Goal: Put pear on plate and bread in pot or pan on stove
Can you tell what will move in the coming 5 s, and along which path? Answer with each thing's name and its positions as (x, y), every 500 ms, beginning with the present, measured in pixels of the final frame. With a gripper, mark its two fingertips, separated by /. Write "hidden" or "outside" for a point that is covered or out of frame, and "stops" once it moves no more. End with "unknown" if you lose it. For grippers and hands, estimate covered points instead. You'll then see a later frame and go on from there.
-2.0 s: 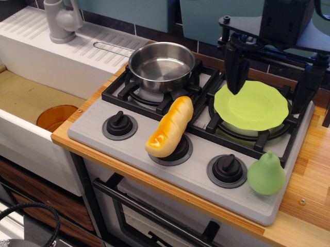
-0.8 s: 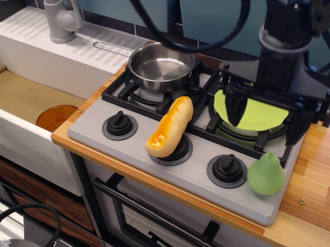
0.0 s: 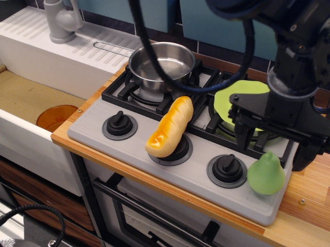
green toy pear: (266, 174) (266, 174) (266, 174) (269, 171) (271, 170) (271, 158) (272, 145) (257, 78) (243, 58) (248, 77) (253, 97)
black robot gripper: (242, 151)/(296, 171) (238, 162)/(291, 183) (234, 173)/(286, 193) (238, 179)/(290, 199) (244, 183)/(287, 200) (243, 168)/(287, 187) (241, 154)/(288, 174) (231, 86)/(270, 104) (220, 66)/(253, 81) (223, 85)/(260, 102) (226, 103)/(268, 122)

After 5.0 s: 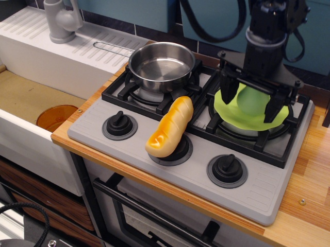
toy bread loaf: (170, 127) (170, 127) (170, 127) (170, 127) (170, 127) (170, 127) (170, 127) (167, 127) (167, 127) (166, 122) (160, 93)
black robot gripper: (226, 103)/(268, 122) (225, 92)/(267, 112) (223, 80)/(267, 101) (216, 70)/(261, 92) (186, 65)/(228, 89) (160, 67)/(200, 91) (150, 96)/(189, 117) (145, 117)/(184, 137) (149, 124)/(183, 142) (154, 122)/(182, 135) (146, 91)/(178, 107)

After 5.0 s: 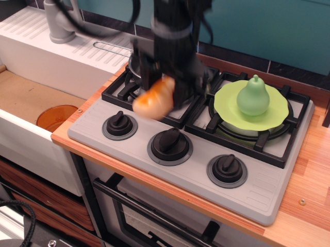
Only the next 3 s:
toy bread loaf: (160, 93) (156, 45) (152, 54) (148, 64) (151, 69) (154, 70) (154, 70)
black robot gripper: (146, 91)/(178, 107) (147, 43)/(174, 58) (142, 54)/(168, 68) (138, 65)/(163, 78) (138, 63)/(167, 77) (142, 54)/(175, 70) (148, 44)/(185, 63)

